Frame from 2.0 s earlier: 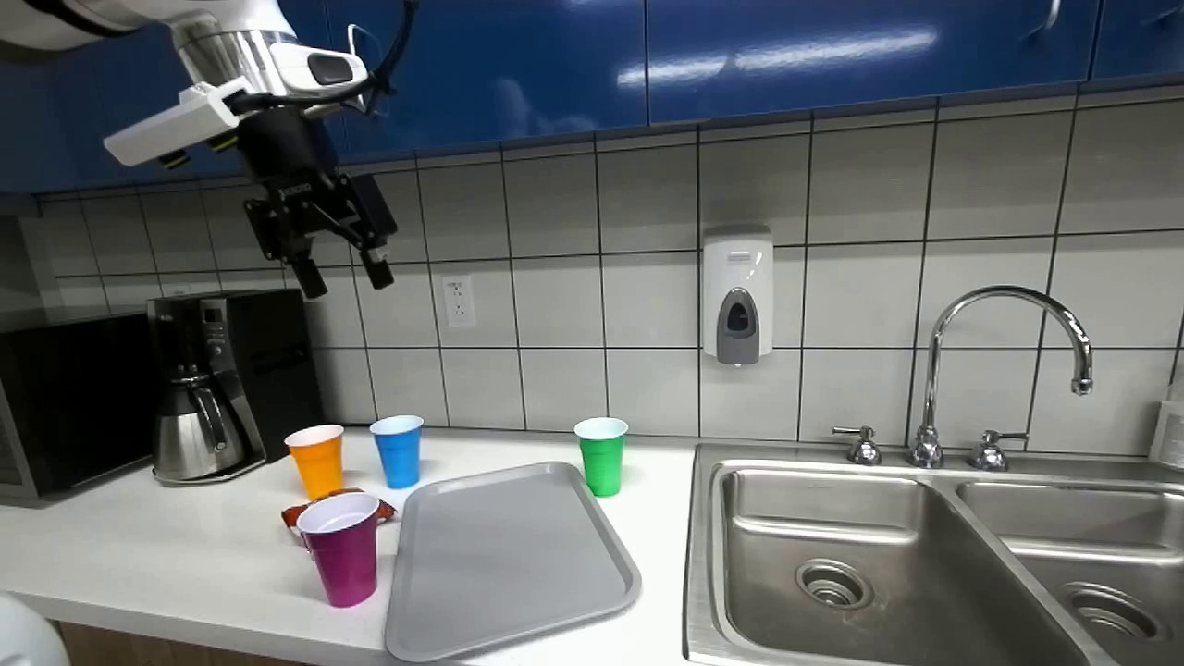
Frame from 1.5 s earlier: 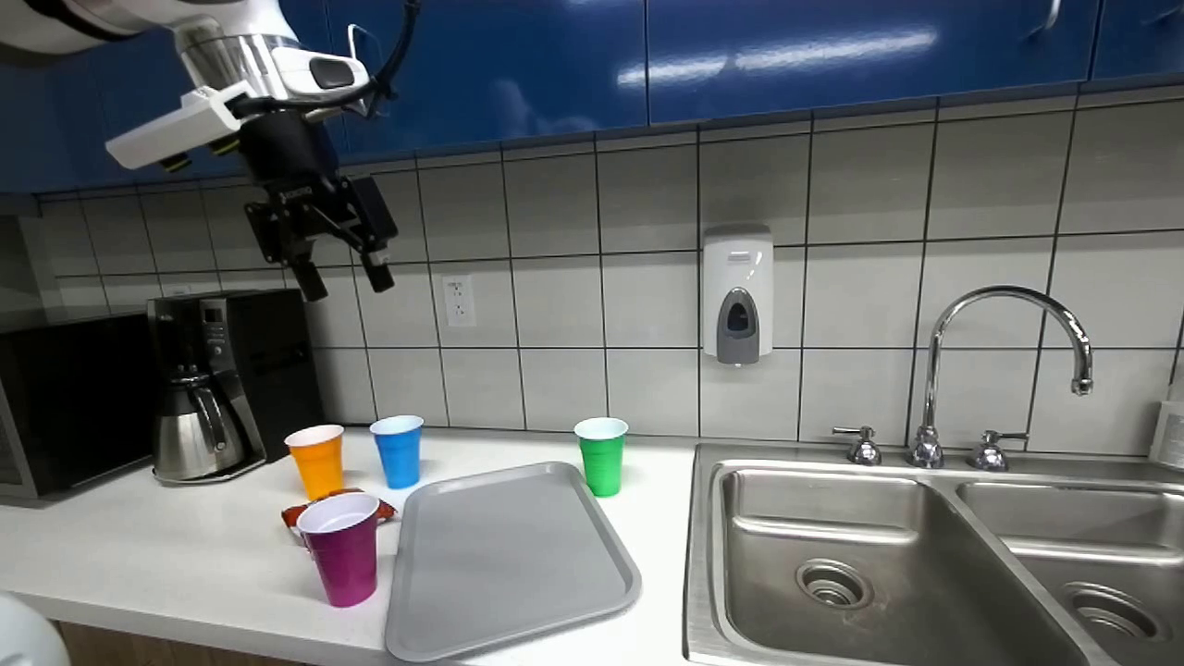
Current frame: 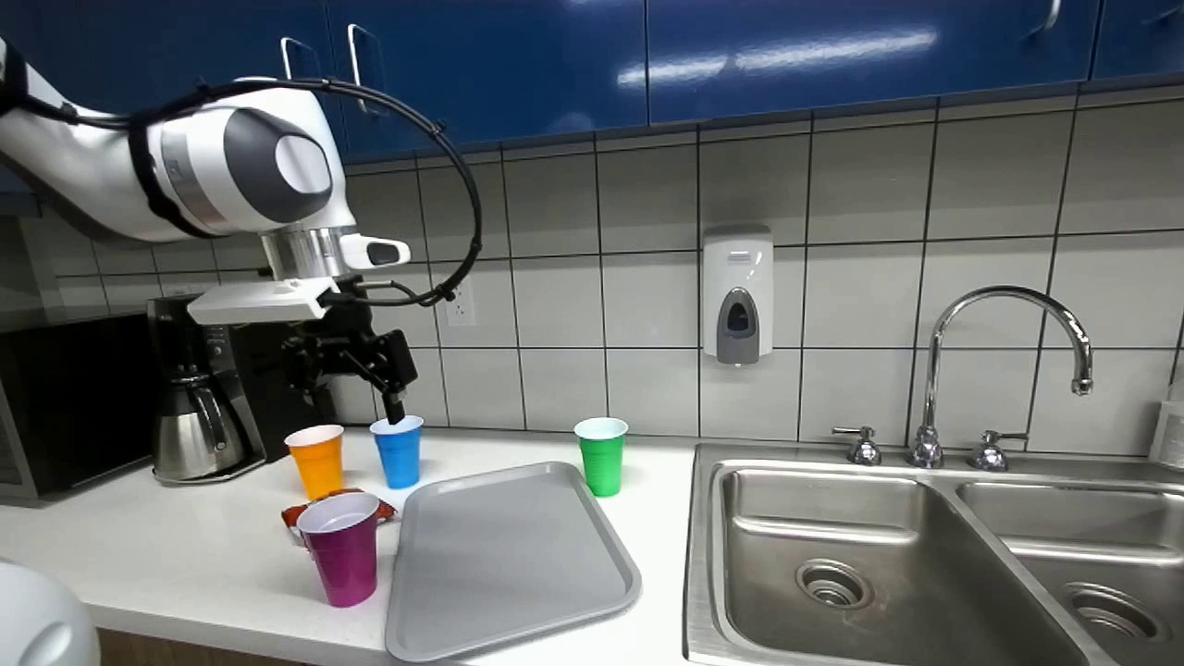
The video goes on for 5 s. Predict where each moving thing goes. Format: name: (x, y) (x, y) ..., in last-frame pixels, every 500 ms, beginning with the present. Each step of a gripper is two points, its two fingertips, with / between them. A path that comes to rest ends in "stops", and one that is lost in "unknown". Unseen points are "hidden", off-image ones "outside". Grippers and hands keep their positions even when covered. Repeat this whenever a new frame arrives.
purple plastic cup: (342, 548) (342, 548) (342, 548) (342, 548) (342, 548) (342, 548) (342, 548) (338, 549) (317, 544) (327, 512) (362, 502)
gripper: (398, 419)/(332, 422) (392, 451)/(327, 453) (394, 485)/(330, 486) (397, 512)/(332, 511) (404, 527)/(341, 525) (402, 536)/(338, 534) (392, 537)/(338, 536) (372, 542)/(354, 541) (345, 540)/(344, 540) (351, 506)/(349, 506) (402, 483)/(401, 483)

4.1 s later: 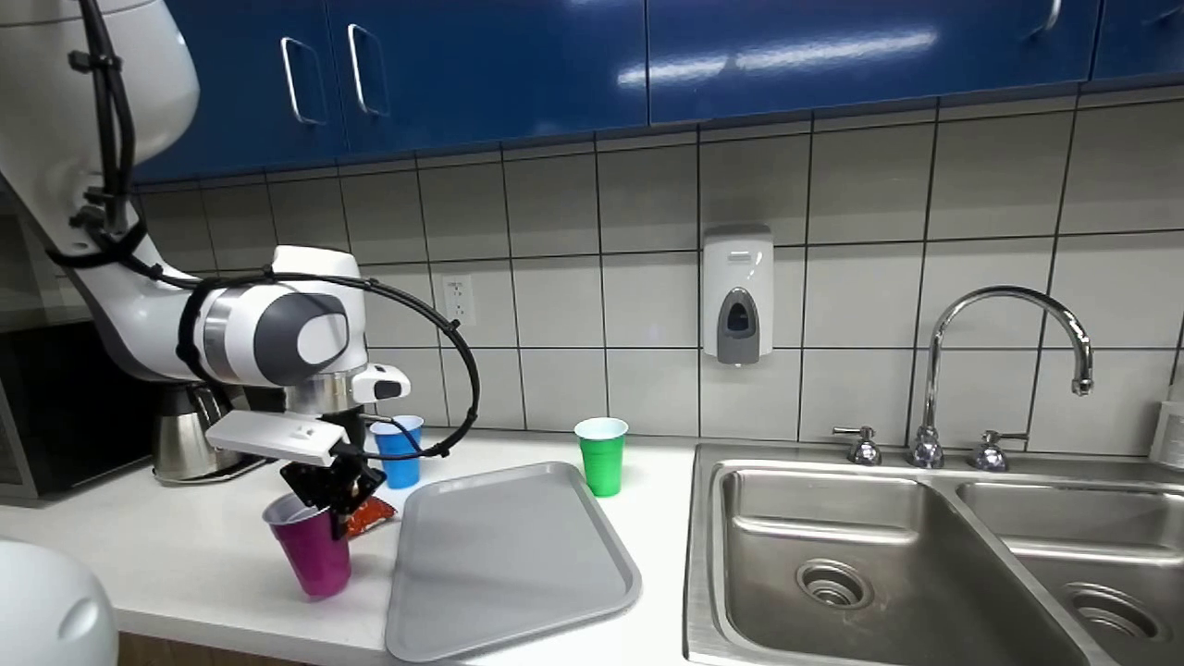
purple plastic cup: (311, 542) (334, 503) (372, 502) (408, 503) (415, 520) (423, 538) (430, 553) stops
gripper: (340, 535)/(339, 535) (363, 496)/(362, 496) (413, 485)/(411, 484) (435, 499)/(434, 499) (453, 518)/(452, 517) (454, 534)/(453, 534) (457, 545)/(455, 545) (458, 552)/(456, 551) (480, 552)/(443, 547) (500, 512)/(437, 504) (508, 481)/(444, 477)

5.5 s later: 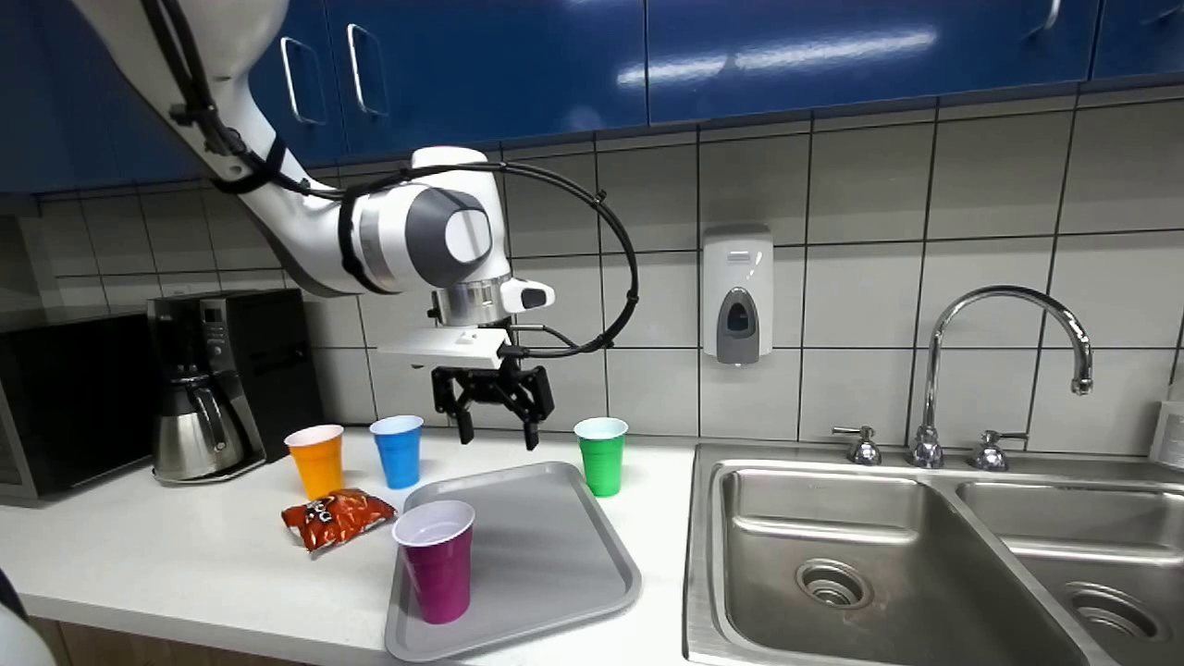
green plastic cup: (601, 455) (601, 455) (601, 455) (601, 455) (601, 455) (601, 455) (601, 455) (601, 455) (603, 451) (605, 439) (592, 430)
gripper: (532, 446)/(470, 443) (543, 434)/(484, 432) (555, 421)/(501, 420) (582, 417)/(532, 418) (595, 427)/(547, 427) (600, 431)/(554, 431) (598, 440)/(560, 441) (586, 438)/(574, 439) (586, 434)/(583, 434) (589, 421)/(587, 421) (575, 412)/(572, 412)

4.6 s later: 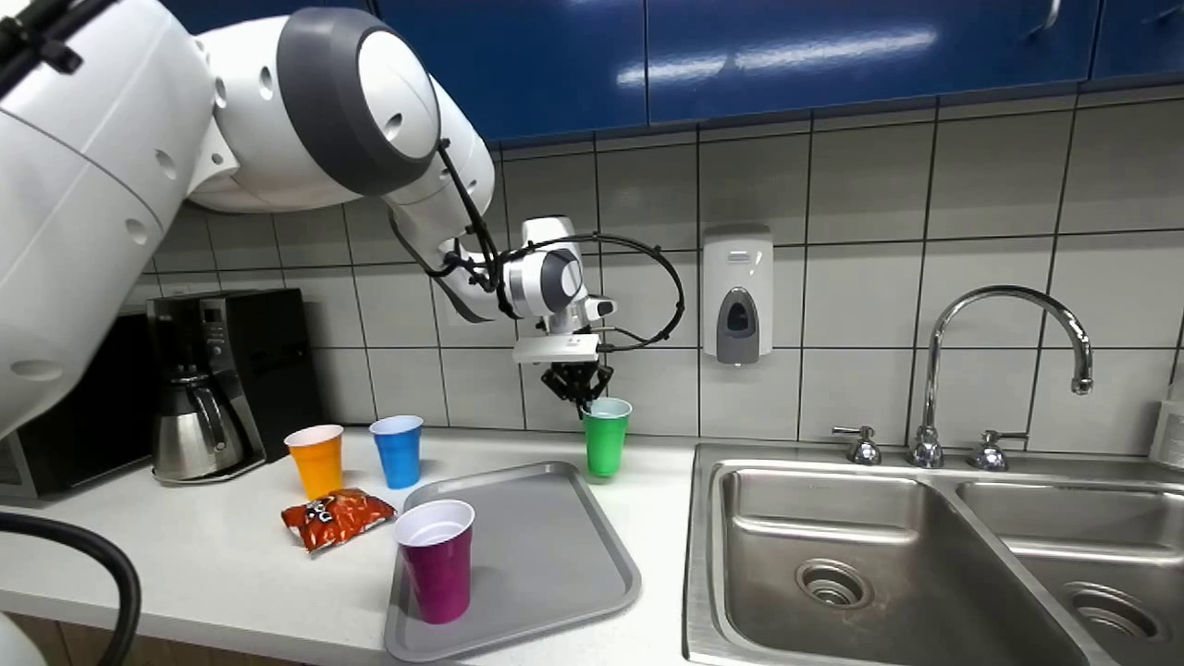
green plastic cup: (605, 437) (589, 428) (577, 434) (566, 455) (563, 463) (562, 470) stops
gripper: (588, 418)/(585, 418) (571, 411)/(569, 411) (560, 415)/(558, 415) (543, 438)/(540, 438) (541, 446)/(539, 447) (540, 452)/(537, 453) (540, 457)/(537, 458) (555, 455)/(526, 461) (563, 424)/(511, 436) (539, 414)/(487, 425) (495, 418)/(444, 427)

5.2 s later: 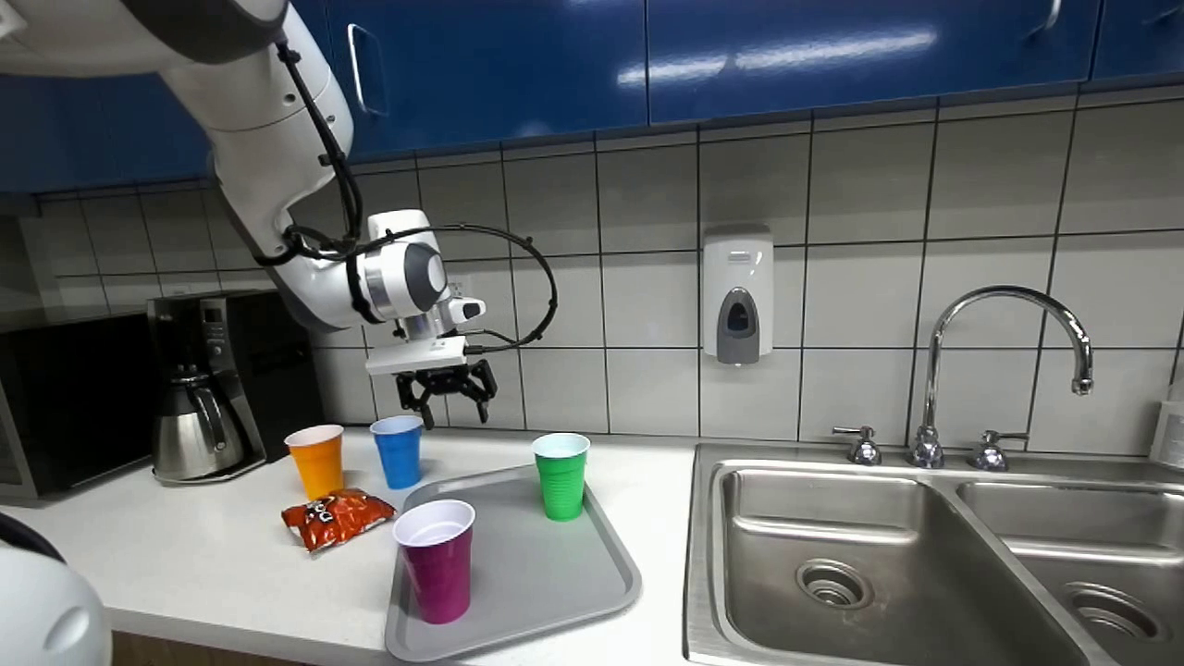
blue plastic cup: (398, 450) (398, 450) (398, 450) (398, 450) (398, 450) (402, 450) (407, 450) (415, 440) (424, 425) (438, 413) (455, 420)
gripper: (484, 420)/(434, 428) (467, 418)/(420, 423) (455, 415)/(410, 418) (451, 422)/(408, 424) (448, 431)/(405, 433) (442, 441)/(413, 442) (432, 440)/(428, 440) (434, 433)/(432, 433) (443, 414)/(441, 413) (460, 394)/(457, 394) (479, 401)/(477, 401)

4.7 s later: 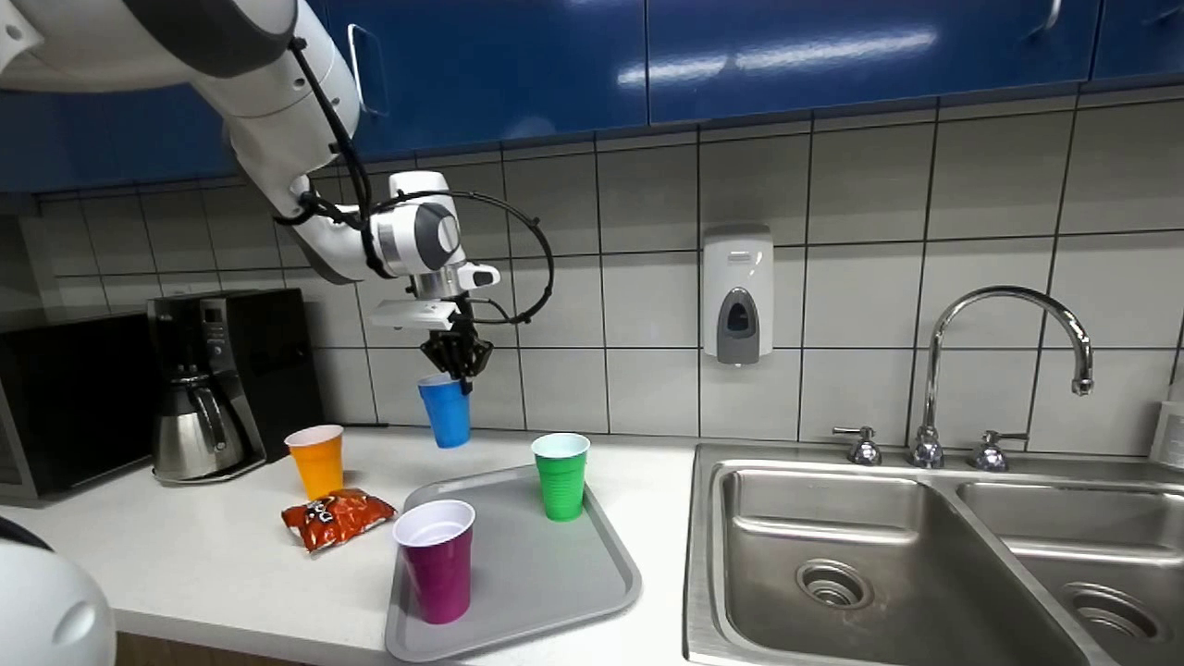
blue plastic cup: (446, 409) (464, 430) (479, 448) (481, 458) stops
gripper: (469, 393)/(467, 393) (486, 413)/(484, 413) (503, 429)/(501, 429) (507, 441)/(505, 441) (507, 448)/(505, 448) (501, 451)/(498, 451) (501, 445)/(498, 445) (502, 447)/(499, 447) (506, 448)/(497, 447) (518, 445)/(483, 445) (525, 435)/(479, 436)

